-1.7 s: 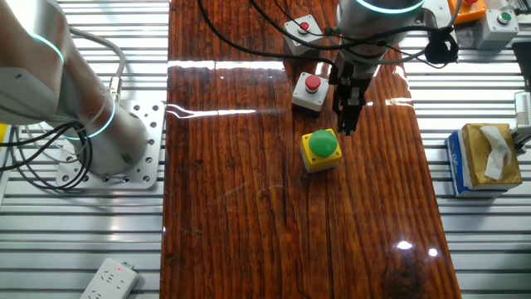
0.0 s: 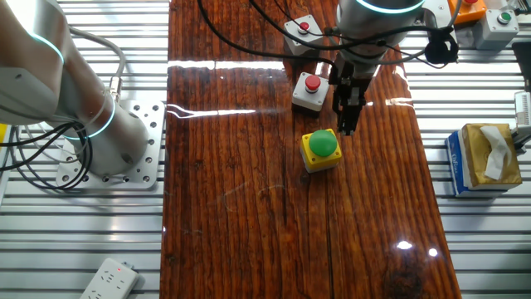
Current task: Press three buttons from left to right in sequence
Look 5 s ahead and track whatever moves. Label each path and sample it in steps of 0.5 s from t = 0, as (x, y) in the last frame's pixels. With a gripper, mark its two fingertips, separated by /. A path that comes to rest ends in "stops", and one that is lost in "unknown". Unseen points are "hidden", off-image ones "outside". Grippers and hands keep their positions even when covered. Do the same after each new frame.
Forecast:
gripper: (338, 86)/(342, 130) (339, 86)/(342, 130) (339, 100)/(338, 120) (340, 110)/(340, 111) (342, 113)/(342, 113) (345, 120)/(345, 120) (346, 129)/(346, 129) (347, 136)/(347, 136) (347, 136)/(347, 136) (348, 130)/(348, 139) (348, 121)/(350, 146)

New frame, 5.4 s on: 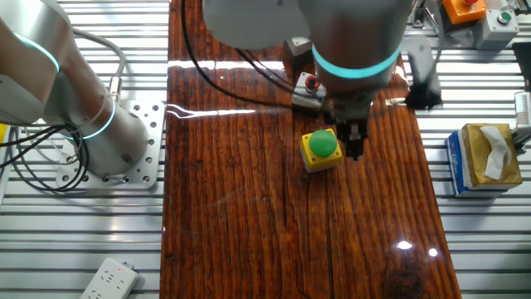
gripper: (346, 114)/(352, 150) (342, 115)/(351, 147) (341, 117)/(348, 151) (331, 116)/(337, 149) (322, 117)/(327, 150) (313, 119)/(317, 153) (314, 117)/(316, 152) (324, 114)/(326, 149) (333, 117)/(334, 144) (340, 109)/(342, 146) (341, 110)/(342, 148)

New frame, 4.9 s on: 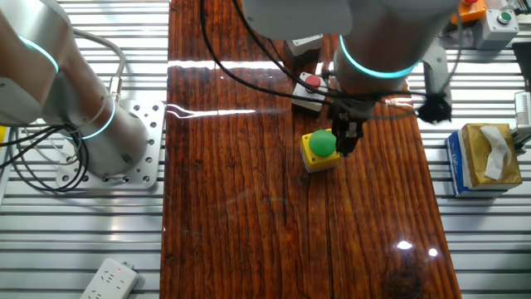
gripper: (340, 109)/(341, 146) (344, 121)/(344, 160) (342, 128)/(342, 166) (340, 130)/(340, 168) (340, 133)/(341, 171) (338, 135)/(339, 172) (335, 137)/(336, 172) (335, 140)/(337, 175) (334, 142)/(336, 178) (330, 143)/(331, 178) (328, 143)/(329, 178)

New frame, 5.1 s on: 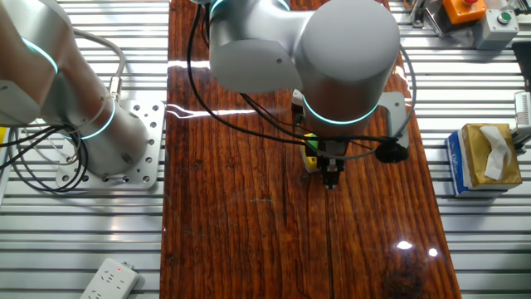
gripper: (327, 143)/(329, 179) (326, 143)/(328, 179) (331, 146)/(333, 177) (337, 133)/(337, 170) (339, 115)/(337, 150) (341, 100)/(336, 134) (343, 87)/(337, 120) (347, 84)/(342, 117) stops

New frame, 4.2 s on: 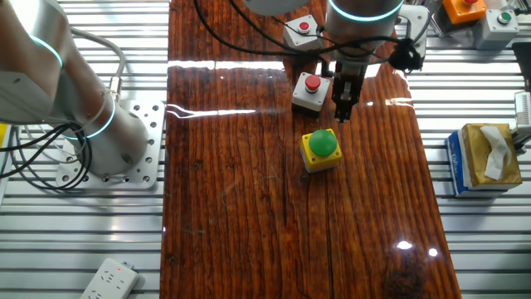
gripper: (347, 84)/(342, 116) (346, 84)/(344, 116) (346, 85)/(344, 117) (346, 86)/(344, 116) (343, 90)/(346, 113) (341, 90)/(347, 113) (341, 90)/(348, 113) (333, 81)/(338, 103) (331, 80)/(336, 103) (324, 79)/(329, 102) (319, 80)/(323, 102)

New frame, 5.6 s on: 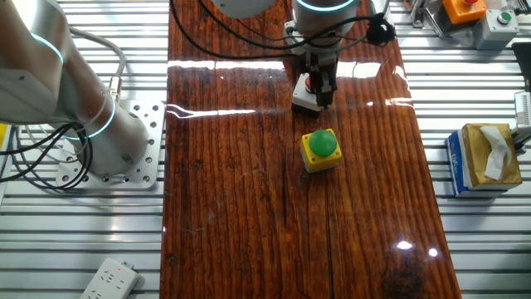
gripper: (317, 82)/(322, 104) (318, 83)/(323, 106) (317, 84)/(322, 107) (318, 84)/(323, 107) (319, 73)/(324, 97) (328, 56)/(330, 79) (331, 41)/(332, 63) (332, 33)/(331, 55) (329, 25)/(327, 46) (326, 27)/(325, 47) (324, 27)/(325, 48)

